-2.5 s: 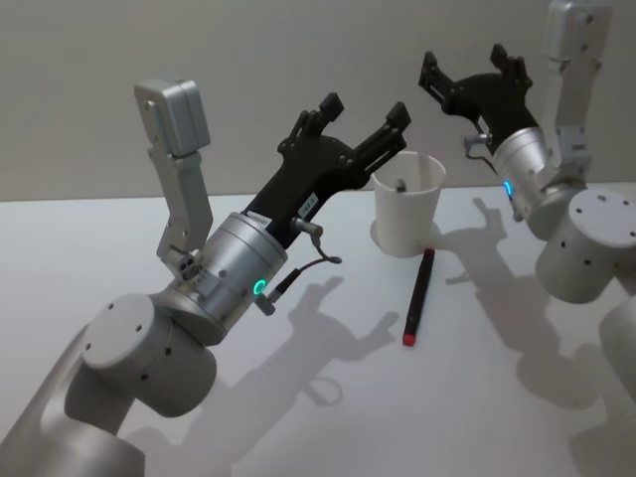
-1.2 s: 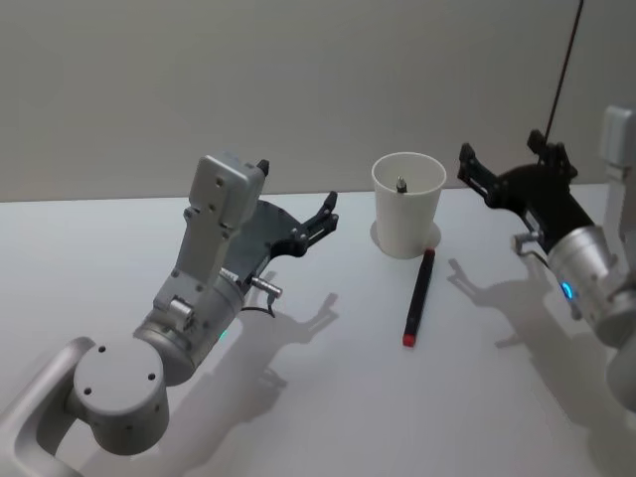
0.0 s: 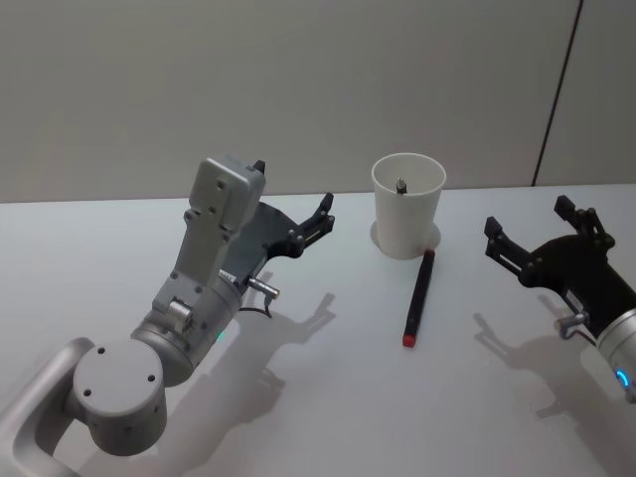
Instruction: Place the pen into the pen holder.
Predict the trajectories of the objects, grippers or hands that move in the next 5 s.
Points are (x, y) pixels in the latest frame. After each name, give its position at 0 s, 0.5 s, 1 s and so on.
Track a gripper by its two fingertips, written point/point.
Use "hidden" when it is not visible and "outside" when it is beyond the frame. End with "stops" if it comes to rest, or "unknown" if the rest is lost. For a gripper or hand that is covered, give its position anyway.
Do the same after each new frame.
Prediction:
robot's right gripper: (489, 220)/(556, 199) (489, 222)/(555, 201) (478, 229)/(542, 212) (436, 243)/(496, 228) (400, 258)/(457, 238) (390, 263)/(447, 241) (391, 272)/(448, 251) (391, 277)/(446, 256) (396, 276)/(440, 259) (399, 276)/(438, 261) (402, 275)/(436, 262)

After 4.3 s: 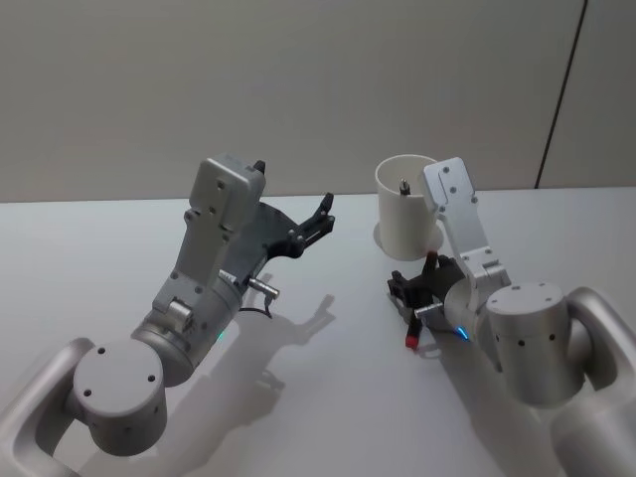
black pen with red ends: (421, 299) (422, 300) (420, 299) (418, 300) (422, 302) (431, 302) (437, 302) (442, 299) (458, 276) (477, 224) (488, 156)
robot's right gripper: (398, 276)/(439, 260) (401, 275)/(437, 262) (404, 275)/(434, 263) (407, 274)/(432, 265) (410, 273)/(429, 266) (412, 272)/(427, 267) (414, 272)/(426, 268) (415, 272)/(426, 267) (432, 244)/(445, 239) (454, 190)/(468, 185) (467, 123)/(481, 118)

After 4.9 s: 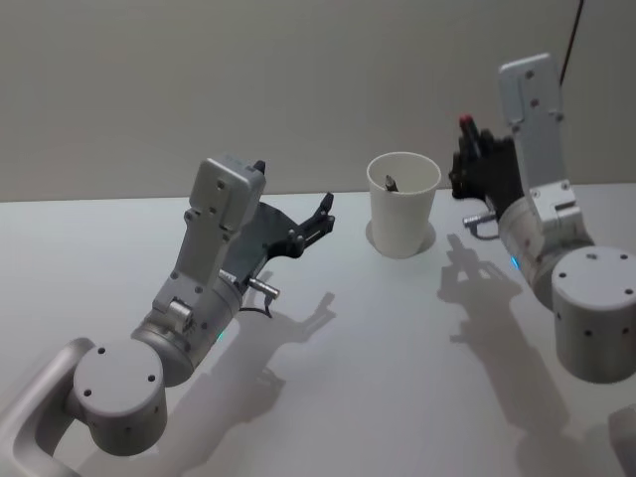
black pen with red ends: (488, 170) (486, 98) (476, 44) (456, 24) (436, 37) (424, 54) hidden hidden hidden (405, 199) (405, 199)
robot's right gripper: (465, 138)/(480, 134) (469, 64)/(485, 60) outside outside outside (411, 27)/(426, 23) (396, 40)/(410, 36) (382, 49)/(408, 42) (364, 56)/(421, 40) (365, 45)/(435, 26) (421, 9)/outside

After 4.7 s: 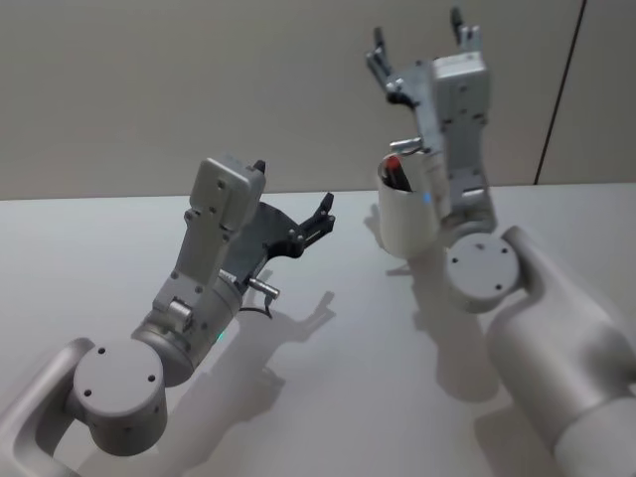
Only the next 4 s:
robot's right gripper: (383, 26)/(456, 8) (440, 13)/outside (469, 59)/(545, 35) (487, 122)/(556, 95) (491, 140)/(560, 114) (493, 177)/(562, 154) (490, 214)/(557, 192) (489, 221)/(555, 199) (489, 220)/(556, 199)

